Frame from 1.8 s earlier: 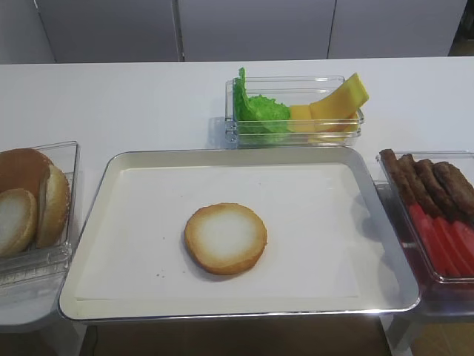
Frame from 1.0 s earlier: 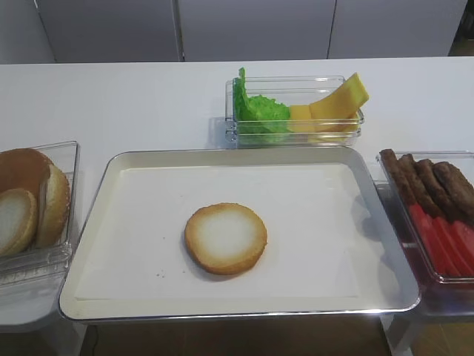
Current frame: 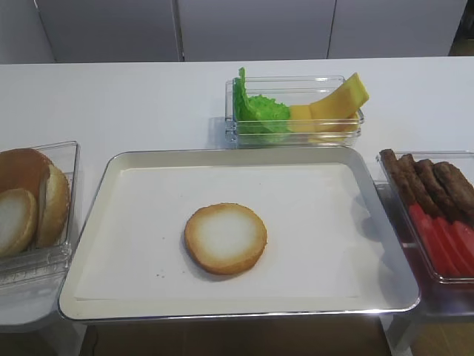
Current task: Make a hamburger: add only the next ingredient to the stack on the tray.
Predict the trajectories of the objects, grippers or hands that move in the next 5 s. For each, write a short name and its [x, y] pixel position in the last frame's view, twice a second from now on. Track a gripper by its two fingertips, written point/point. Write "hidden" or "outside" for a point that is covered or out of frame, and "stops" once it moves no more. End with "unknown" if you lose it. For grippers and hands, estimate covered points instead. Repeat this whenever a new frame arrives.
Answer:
green lettuce leaf: [245, 103] [245, 103] [245, 103] [245, 103] [245, 103] [245, 103] [248, 103] [259, 88] [270, 73] [282, 61] [263, 141]
robot's right gripper: outside outside [343, 16]/[373, 28] [246, 58]/[272, 65] [236, 77]/[258, 84] [231, 71]/[249, 77] [237, 82]/[248, 86] [241, 85]/[243, 86] [246, 68]/[248, 68] [278, 30]/[281, 30] [250, 127]/[254, 126]

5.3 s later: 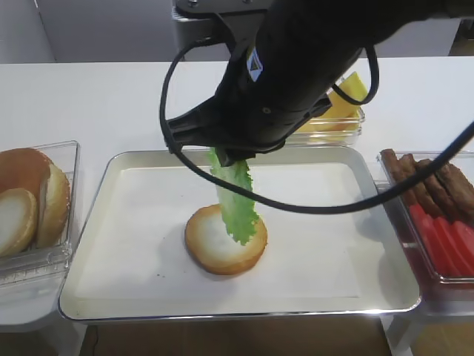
green lettuce leaf: [235, 193] [274, 166] [264, 187] [254, 207] [244, 228] [236, 230] [225, 234] stops
robot's right gripper: [224, 157]/[228, 155] [255, 137]/[259, 135] [242, 171]/[246, 169] [218, 193]/[221, 191] [214, 202]/[217, 201] [195, 210]/[233, 200] [214, 188]/[268, 173] [323, 125]/[377, 120] [466, 89]/outside outside outside

